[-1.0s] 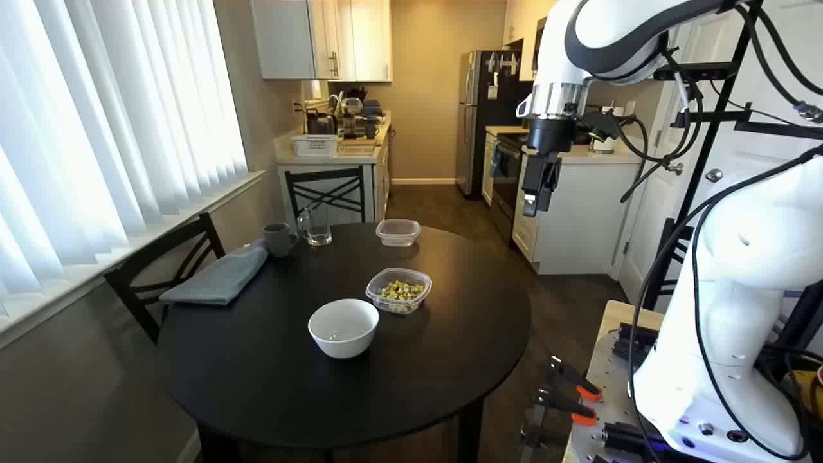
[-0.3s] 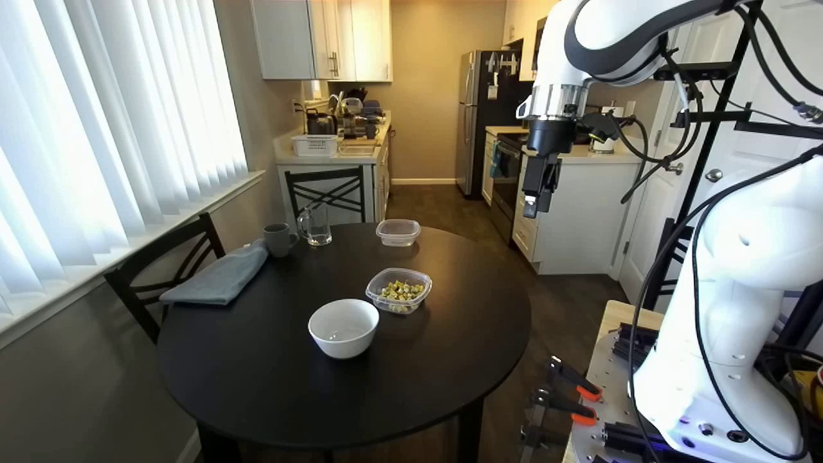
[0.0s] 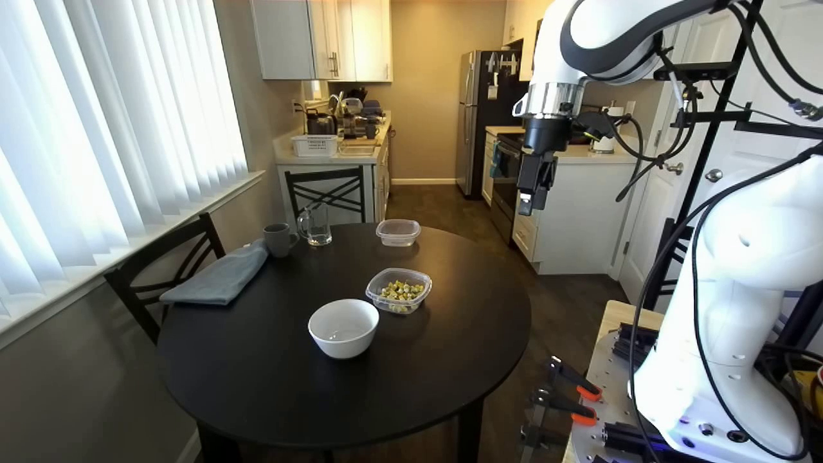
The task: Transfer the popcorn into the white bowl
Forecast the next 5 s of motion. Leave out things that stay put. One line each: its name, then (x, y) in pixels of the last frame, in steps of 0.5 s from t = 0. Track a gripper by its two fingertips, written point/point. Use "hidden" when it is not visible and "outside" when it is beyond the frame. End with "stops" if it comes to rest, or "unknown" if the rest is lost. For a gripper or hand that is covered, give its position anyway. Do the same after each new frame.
gripper: (539, 209)/(525, 215) (486, 217)/(471, 231) (450, 234)/(435, 250) (438, 238)/(422, 253) (434, 240)/(419, 255) (415, 267)/(400, 284) (404, 281)/(388, 297) (399, 292)/(385, 307) (393, 301)/(387, 308) (385, 298)/(384, 300) (374, 287)/(373, 288)

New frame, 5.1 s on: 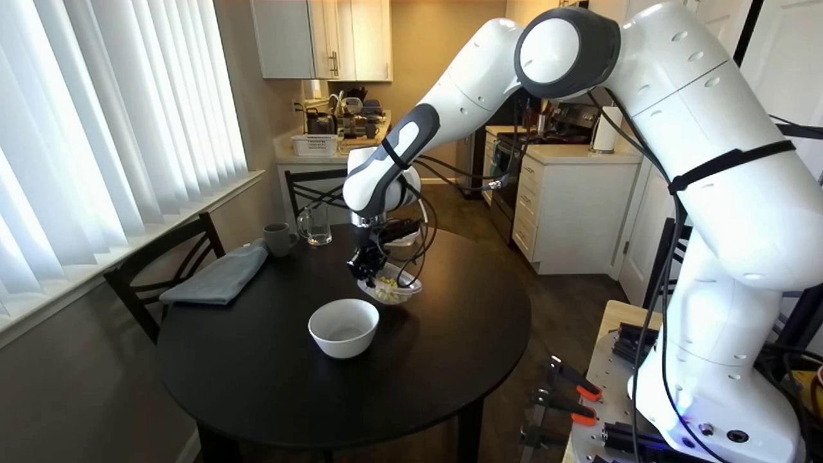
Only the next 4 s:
clear plastic container: (388, 283) (379, 287) (363, 290) (341, 287) (324, 289) (312, 283) (325, 251) (338, 245) (339, 246)
yellow popcorn: (388, 289) (380, 294) (365, 300) (347, 302) (329, 308) (318, 306) (334, 295) (346, 330) (345, 331)
gripper: (372, 286)/(370, 287) (360, 289)/(358, 290) (346, 288)/(344, 288) (334, 284)/(332, 284) (321, 287)/(320, 286) (307, 272)/(306, 271) (333, 224)/(333, 222) (346, 219)/(346, 216) (348, 217)/(348, 215)

